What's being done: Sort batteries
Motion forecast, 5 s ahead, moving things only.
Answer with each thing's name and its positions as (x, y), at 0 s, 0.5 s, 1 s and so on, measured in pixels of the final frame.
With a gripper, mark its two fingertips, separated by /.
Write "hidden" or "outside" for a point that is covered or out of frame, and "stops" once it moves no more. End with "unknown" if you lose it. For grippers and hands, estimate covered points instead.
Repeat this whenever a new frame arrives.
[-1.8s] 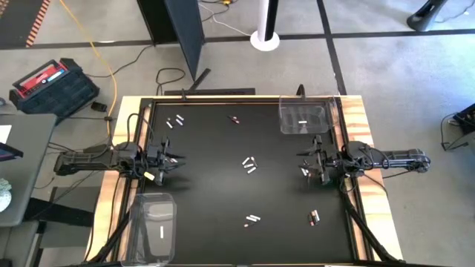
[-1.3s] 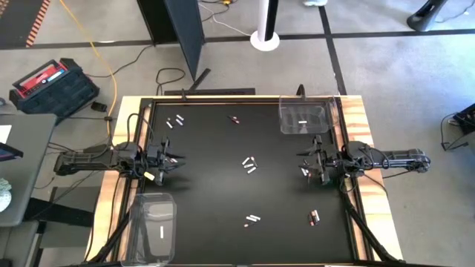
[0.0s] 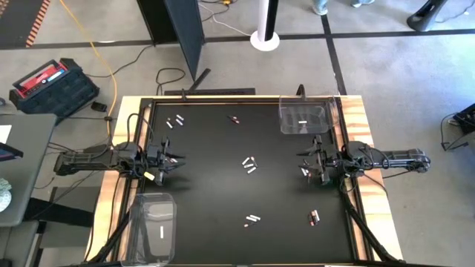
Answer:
right gripper: (296, 154)/(298, 166) (296, 154)/(298, 166) (296, 154)/(297, 166) (296, 153)/(297, 165) (296, 151)/(298, 161) (298, 143)/(298, 154) (289, 133)/(286, 142) (274, 140)/(270, 147) (270, 139)/(267, 147) (279, 131)/(276, 138) (291, 122)/(288, 128)

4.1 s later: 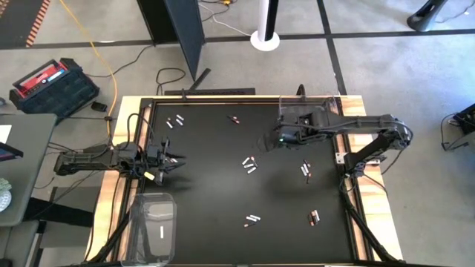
small clear plastic container: (306, 116) (306, 116) (306, 116) (306, 116) (306, 116) (306, 116) (306, 116) (297, 118) (289, 122) (284, 125) (281, 127)
right gripper: (270, 139)/(267, 146) (282, 129)/(278, 135) (294, 122)/(290, 128) (304, 121)/(300, 127) (308, 125)/(302, 133) (306, 129)/(302, 134) (304, 130)/(302, 133) (304, 131)/(304, 133) (303, 132)/(304, 134) (299, 134)/(301, 135) (296, 135)/(299, 136)

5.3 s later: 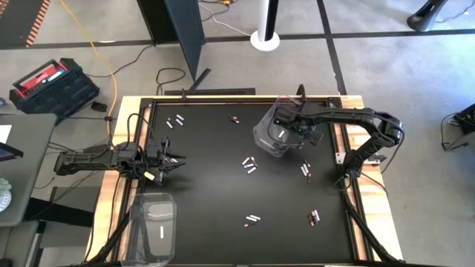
right gripper: (295, 135)/(300, 137) (297, 130)/(303, 133) (301, 119)/(308, 123) (297, 125)/(304, 129) (295, 127)/(302, 131) (292, 131)/(298, 136) (292, 131)/(299, 136) (290, 131)/(297, 136) (290, 126)/(297, 132) (292, 127)/(298, 133) (291, 131)/(295, 134)

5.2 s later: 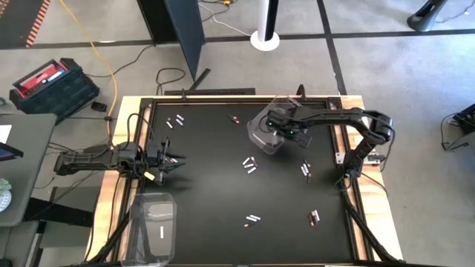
small clear plastic container: (277, 125) (285, 122) (294, 119) (310, 122) (313, 121) (313, 120) (313, 121) stops
right gripper: (289, 133)/(292, 134) (300, 125)/(302, 125) (311, 116)/(313, 116) (327, 120)/(330, 120) (331, 121)/(333, 121) (330, 121)/(332, 121) (331, 121)/(333, 121) (333, 121)/(335, 121) (334, 121)/(336, 121) (331, 124)/(334, 125) (328, 127)/(335, 128)

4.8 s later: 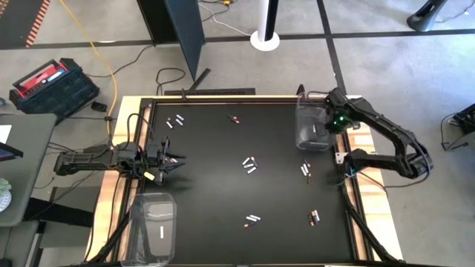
left gripper: (186, 157)/(186, 164) (186, 157)/(186, 164) (187, 157)/(186, 164) (187, 157)/(186, 163) (186, 157)/(185, 163) (178, 155)/(177, 160) (165, 164)/(162, 168) (155, 187)/(150, 190) (159, 194)/(155, 198) (159, 196)/(158, 202) (159, 200)/(158, 202)
right gripper: (329, 128)/(334, 130) (328, 124)/(336, 126) (318, 129)/(322, 133) (308, 133)/(309, 140) (298, 139)/(296, 148) (293, 147)/(292, 156) (292, 152)/(293, 162) (285, 163)/(291, 174) stops

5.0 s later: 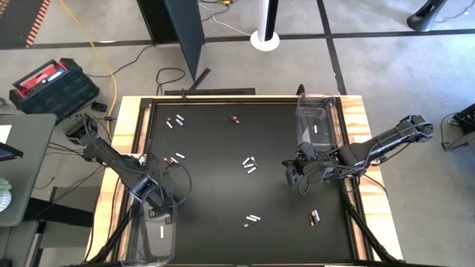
large clear plastic container: (151, 230) (170, 217) (192, 198) (220, 167) (247, 137) (263, 121) (263, 126) (266, 128) (272, 127) stops
left gripper: (159, 200)/(158, 202) (168, 187)/(168, 190) (184, 168)/(185, 171) (209, 142)/(210, 145) (235, 116)/(236, 119) (252, 101)/(253, 104) (257, 103)/(257, 106) (258, 104)/(259, 108) (259, 98)/(260, 105) (251, 93)/(252, 100) (246, 90)/(247, 97)
right gripper: (283, 162)/(289, 172) (284, 168)/(291, 178) (286, 169)/(294, 179) (290, 163)/(295, 173) (294, 158)/(297, 167) (296, 154)/(298, 163) stops

